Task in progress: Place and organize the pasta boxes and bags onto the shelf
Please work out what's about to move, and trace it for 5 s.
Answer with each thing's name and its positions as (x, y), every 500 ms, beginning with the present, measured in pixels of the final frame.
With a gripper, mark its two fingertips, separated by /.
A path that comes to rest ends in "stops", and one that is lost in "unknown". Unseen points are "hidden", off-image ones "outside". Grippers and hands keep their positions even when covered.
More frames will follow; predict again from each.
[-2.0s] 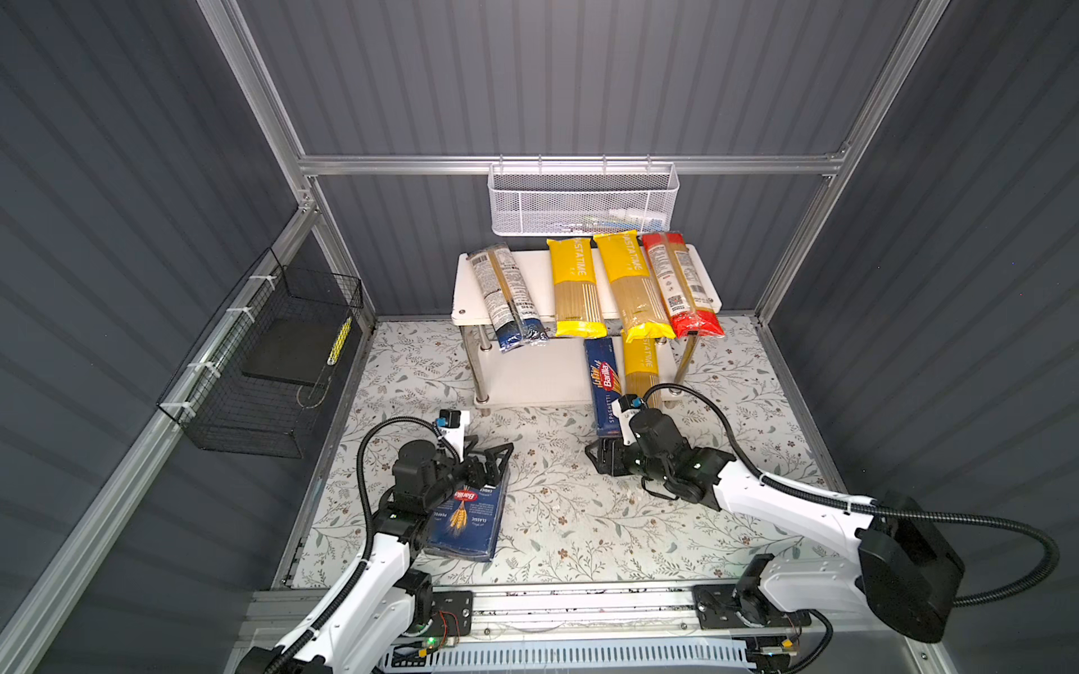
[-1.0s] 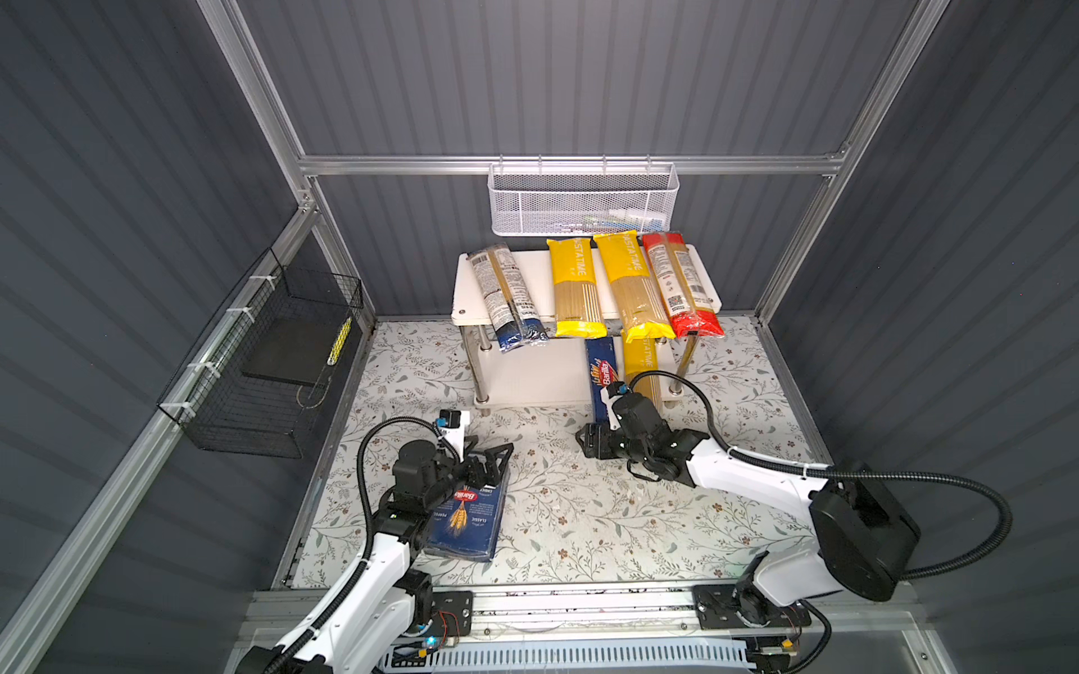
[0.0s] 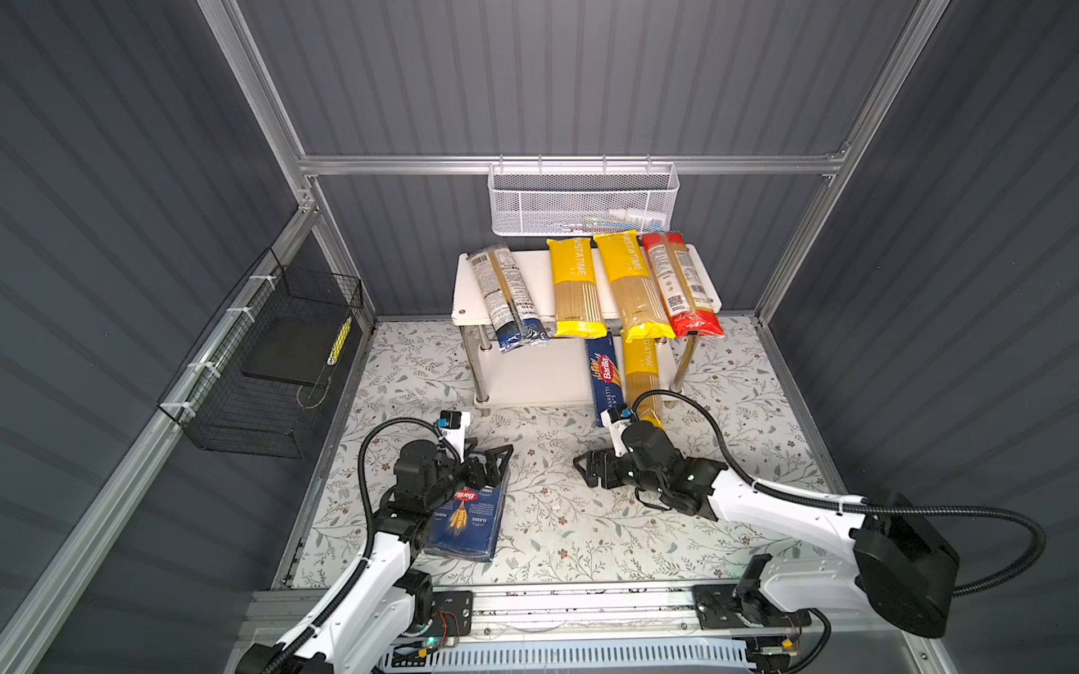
wide blue Barilla pasta box: (467, 504) (467, 504) (467, 504) (467, 504) (470, 503) (484, 503) (503, 505) (516, 506) stops
left gripper: (475, 440)/(513, 448) (454, 445)/(489, 445) (434, 449)/(466, 448) (428, 455)/(459, 454) (434, 454)/(465, 455) (453, 445)/(489, 449) (484, 437)/(522, 448) (498, 428)/(530, 443) (476, 450)/(502, 462) (460, 484)/(486, 497) (466, 495)/(491, 512)
right gripper: (573, 462)/(602, 448) (587, 500)/(614, 489) (574, 516)/(601, 502) (528, 519)/(555, 503) (499, 517)/(526, 500) (501, 518)/(528, 501) (526, 518)/(553, 502) (565, 506)/(594, 494) (585, 492)/(615, 480) (570, 488)/(598, 470) (549, 487)/(576, 464)

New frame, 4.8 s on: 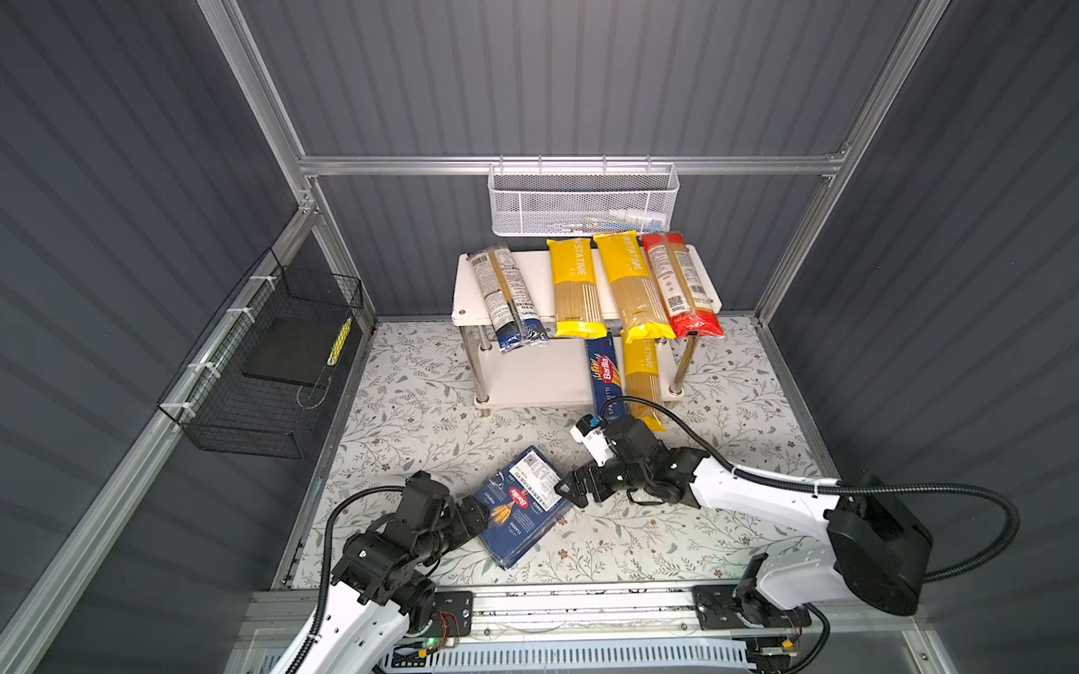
wide blue Barilla pasta box: (519, 505) (519, 505) (520, 505) (521, 504) (524, 501) (522, 499) (520, 492) (521, 483) (523, 466) (526, 451) (528, 436)
left gripper: (460, 497)/(486, 514) (472, 492)/(498, 510) (476, 489)/(503, 508) (478, 488)/(505, 506) (482, 483)/(510, 500) (481, 477)/(510, 494) (481, 465)/(512, 480) (484, 449)/(514, 464) (487, 437)/(516, 450) (491, 425)/(519, 436) (495, 412)/(523, 423)
right gripper: (555, 489)/(582, 467) (543, 485)/(569, 460) (539, 485)/(565, 459) (539, 486)/(565, 461) (542, 487)/(568, 464) (540, 488)/(565, 467) (539, 485)/(565, 467) (539, 481)/(565, 464) (541, 468)/(566, 452) (543, 454)/(568, 440) (545, 440)/(572, 427)

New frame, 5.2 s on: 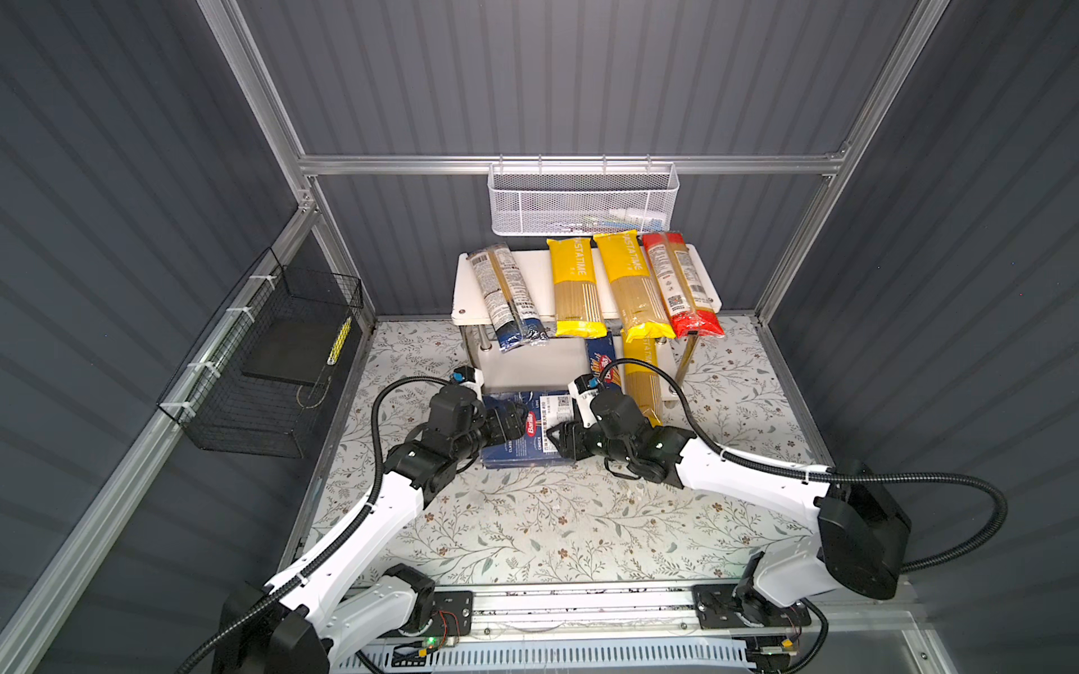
wide blue Barilla pasta box: (529, 430) (536, 413) (540, 403) (545, 396) (543, 389) (545, 403) (545, 423) stops
left gripper: (497, 406)/(524, 416) (504, 391)/(532, 400) (509, 380)/(538, 388) (514, 371)/(543, 379) (513, 362)/(539, 371) (511, 362)/(538, 369) (497, 382)/(523, 389) (491, 409)/(518, 419) (497, 430)/(526, 439) stops
right gripper: (546, 433)/(573, 421) (551, 411)/(578, 402) (556, 398)/(582, 389) (560, 388)/(585, 379) (558, 374)/(585, 369) (555, 374)/(582, 369) (566, 392)/(593, 385) (574, 421)/(602, 412) (568, 445)/(596, 434) stops

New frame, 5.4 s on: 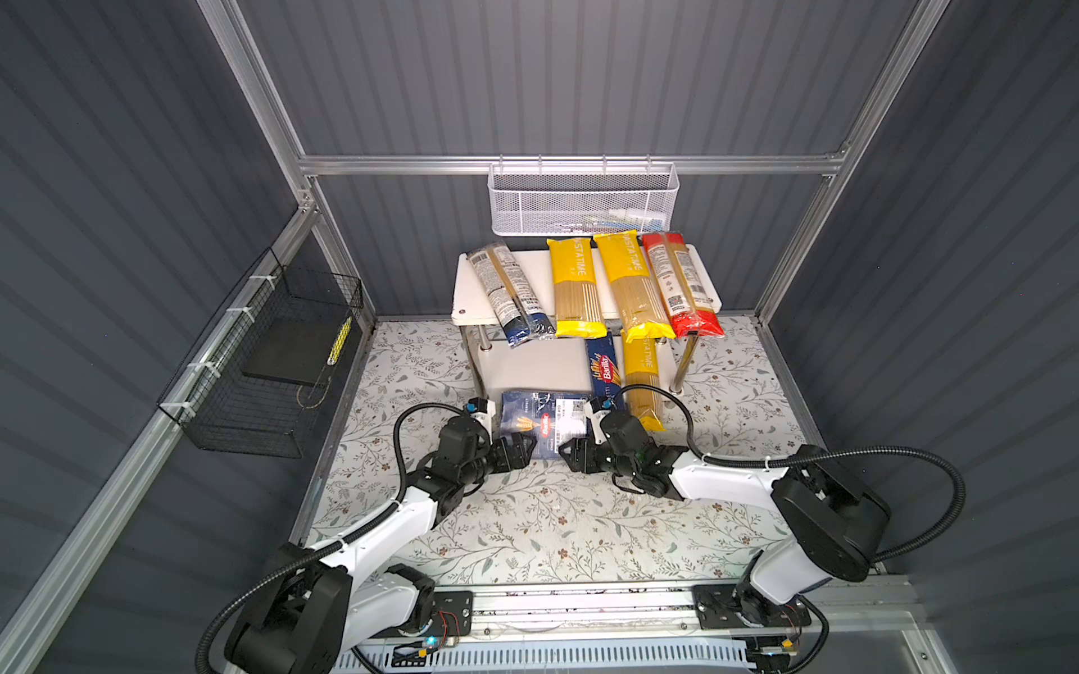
wide blue Barilla pasta box: (545, 425) (541, 417) (541, 403) (539, 394) (539, 389) (539, 384) stops
left gripper: (506, 431)/(536, 438) (504, 424)/(534, 431) (502, 406)/(533, 411) (503, 398)/(533, 402) (505, 394)/(534, 397) (506, 389)/(534, 393) (506, 385)/(533, 387) (506, 386)/(533, 389) (494, 401)/(521, 402) (459, 420)/(486, 419) (396, 441)/(425, 439)
right gripper: (558, 448)/(587, 436) (557, 437)/(585, 425) (558, 413)/(587, 404) (554, 404)/(583, 397) (552, 399)/(581, 392) (549, 393)/(578, 387) (548, 389)/(577, 382) (551, 390)/(579, 383) (570, 404)/(599, 398) (625, 421)/(654, 417) (704, 409)/(738, 418)

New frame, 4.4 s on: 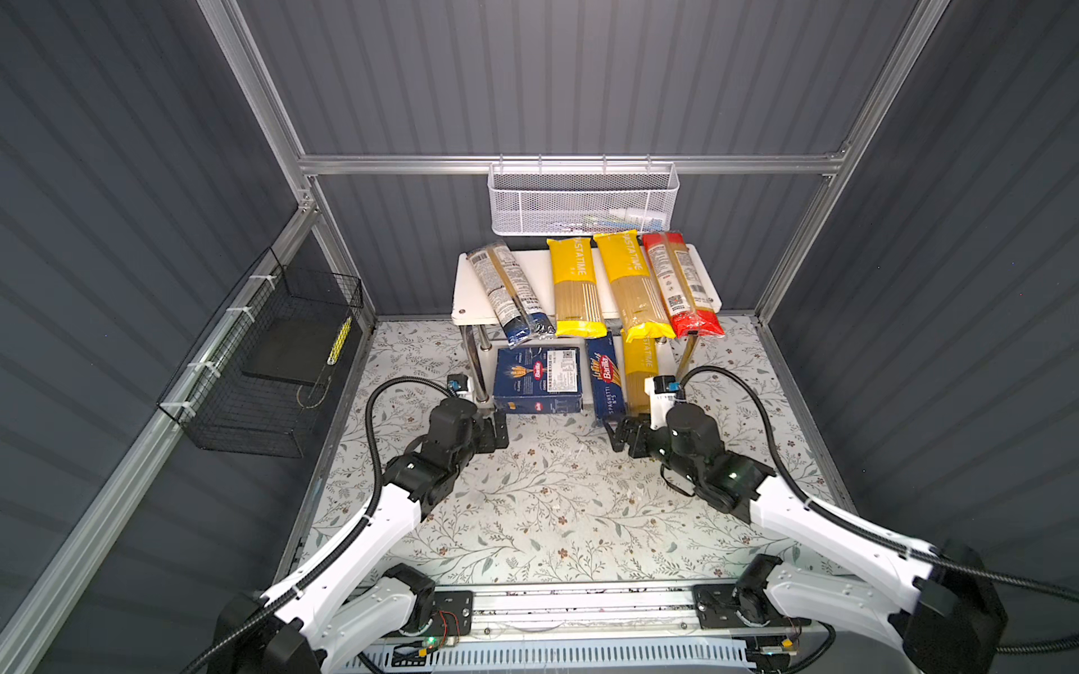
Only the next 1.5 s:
left gripper: (475, 413)/(502, 413) (394, 447)/(421, 445) (404, 421)/(441, 419) (416, 411)/(457, 408)
right gripper: (605, 425)/(634, 418) (703, 404)/(737, 415) (707, 419)/(743, 425) (705, 401)/(742, 408)

